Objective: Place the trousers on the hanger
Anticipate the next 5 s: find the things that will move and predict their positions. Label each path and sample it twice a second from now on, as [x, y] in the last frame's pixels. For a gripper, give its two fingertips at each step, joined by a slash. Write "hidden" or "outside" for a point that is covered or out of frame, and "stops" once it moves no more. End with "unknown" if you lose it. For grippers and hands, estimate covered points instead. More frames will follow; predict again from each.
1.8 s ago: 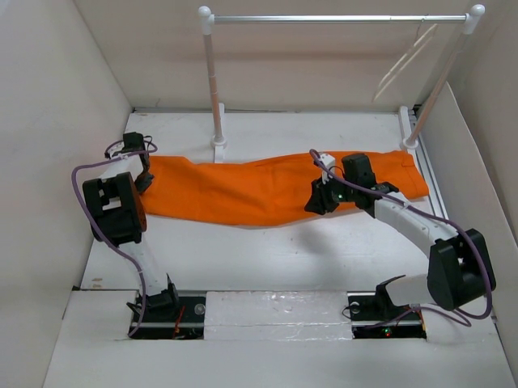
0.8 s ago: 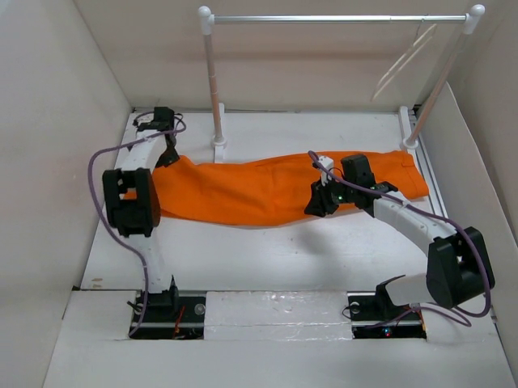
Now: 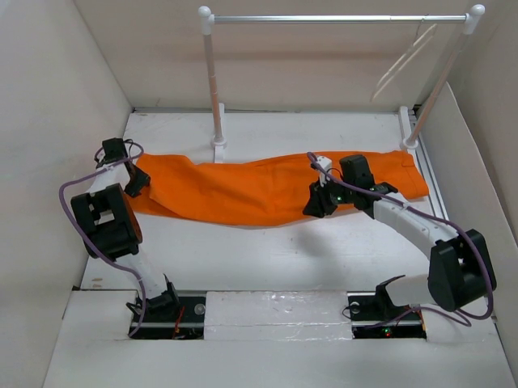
orange trousers: [274, 189] [274, 189] [274, 189] [274, 189] [274, 189] [274, 189] [272, 190] [273, 191] [274, 192] [270, 206] [268, 214]
robot's left gripper: [140, 192]/[146, 185] [147, 190]/[153, 184] [144, 190]/[146, 189] [123, 202]/[124, 201] [117, 225]/[133, 208] [135, 220]/[149, 202] [130, 211]/[131, 209] [129, 209]/[131, 207] [128, 210]/[129, 208] [121, 222]/[123, 220] [128, 182]/[141, 167]
robot's right gripper: [302, 212]/[306, 209] [300, 215]/[303, 211] [299, 215]/[303, 211] [298, 216]/[302, 212] [299, 215]/[304, 209] [302, 216]/[309, 209] [353, 204]/[367, 207] [402, 203]/[408, 219] [408, 200]/[408, 200] [427, 228]/[427, 229] [429, 228]/[435, 246]

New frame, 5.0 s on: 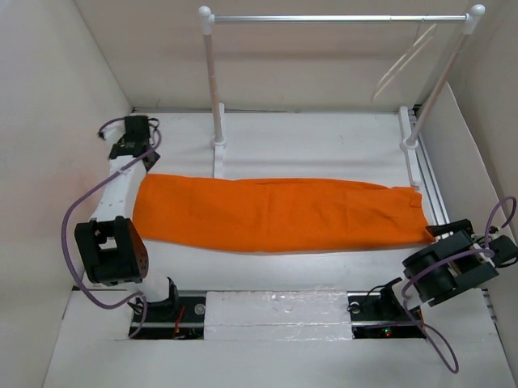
orange trousers: [268, 214] [268, 214] [264, 213] [278, 210] [278, 212] [256, 210] [236, 210] [233, 213] [231, 216] stops
robot's left gripper: [139, 174]/[148, 164] [209, 194]/[211, 193] [254, 210]/[256, 210] [276, 230]/[278, 230] [317, 249]/[319, 250] [208, 152]/[210, 151] [142, 136]/[152, 129] [198, 187]/[210, 181] [163, 222]/[170, 212] [202, 179]/[204, 177] [274, 189]/[282, 190]
robot's right gripper: [429, 228]/[435, 246] [420, 226]/[425, 242] [420, 207]/[420, 207] [437, 156]/[437, 156] [403, 144]/[403, 144] [281, 137]/[281, 137] [160, 220]/[175, 211] [255, 214]/[255, 214] [281, 252]/[281, 252] [309, 207]/[309, 207] [390, 55]/[412, 59]

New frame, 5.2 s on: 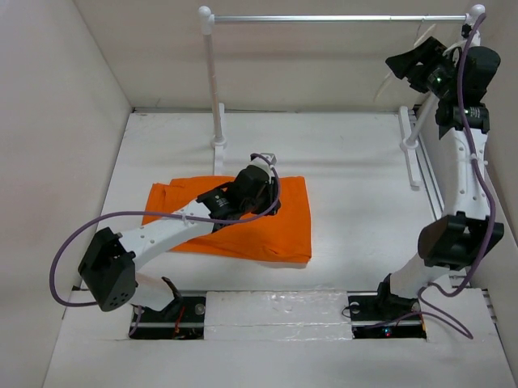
cream plastic hanger: [406, 60] [400, 57] [398, 44] [394, 47] [384, 73] [360, 138] [339, 175] [332, 187] [317, 218] [310, 227] [313, 228]
robot's left gripper: [272, 203]/[280, 204] [272, 203]/[279, 204] [272, 203]/[279, 204] [274, 191]/[287, 193] [294, 163]/[311, 166] [321, 151]/[337, 154] [332, 186]/[345, 188] [331, 191]/[336, 191] [312, 218]/[315, 218] [306, 226]/[309, 226] [311, 228]/[313, 227]
robot's right gripper: [388, 59]/[403, 67] [375, 63]/[381, 70] [373, 65]/[374, 66] [370, 76]/[371, 77] [363, 108]/[364, 109] [347, 169]/[348, 170] [334, 202]/[335, 202] [330, 214]/[331, 214] [329, 230]/[340, 231] [327, 223]/[327, 223] [314, 216]/[318, 216]

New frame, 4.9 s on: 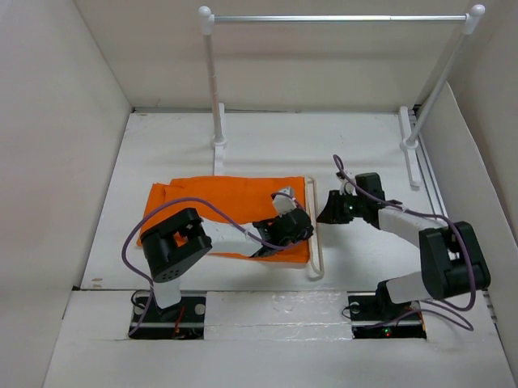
orange trousers: [229, 218] [229, 218] [229, 218] [234, 219] [257, 217] [274, 215] [274, 216] [274, 215] [283, 209] [277, 202] [275, 196]
cream plastic hanger: [313, 228] [312, 228] [312, 228] [306, 225] [297, 224] [278, 219] [272, 218] [273, 215] [280, 190] [282, 180] [281, 177]
robot's left gripper: [310, 227]/[313, 227] [308, 229]/[310, 228] [307, 229]/[309, 228] [303, 224]/[305, 224] [296, 225]/[299, 225] [273, 220]/[275, 219] [265, 218]/[268, 217] [270, 214]/[272, 214] [278, 185]/[281, 185] [280, 169]/[283, 169] [281, 175]/[284, 174]
robot's right gripper: [317, 220]/[321, 220] [308, 217]/[311, 216] [302, 217]/[308, 217] [311, 219]/[311, 219] [335, 215]/[335, 215] [354, 210]/[354, 210] [354, 212]/[354, 212] [352, 213]/[352, 213] [351, 181]/[364, 180] [275, 210]/[285, 202] [252, 205]/[263, 201]

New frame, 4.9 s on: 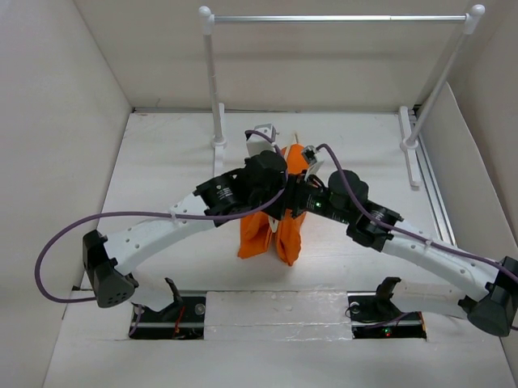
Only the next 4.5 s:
orange trousers: [278, 203] [269, 179] [281, 167] [308, 145] [363, 115] [390, 92] [394, 85] [403, 93] [391, 97] [403, 91]
cream plastic hanger: [283, 183] [276, 161] [286, 151] [320, 128] [369, 94] [397, 70] [401, 63] [410, 63] [402, 63] [410, 61]
robot's left gripper: [282, 174]/[285, 173] [275, 172]/[278, 172] [283, 145]/[300, 143] [273, 124]/[295, 123] [250, 148]/[272, 147] [251, 174]/[271, 173] [253, 179]/[273, 178] [251, 178]/[276, 177] [234, 145]/[260, 138] [222, 189]/[245, 185]
robot's right gripper: [254, 203]/[266, 199] [260, 212]/[261, 212] [273, 202]/[275, 202] [292, 178]/[293, 178] [352, 108]/[353, 110] [374, 75]/[374, 78] [381, 66]/[380, 69] [395, 67]/[395, 80] [412, 79]/[429, 85] [342, 200]/[362, 193]

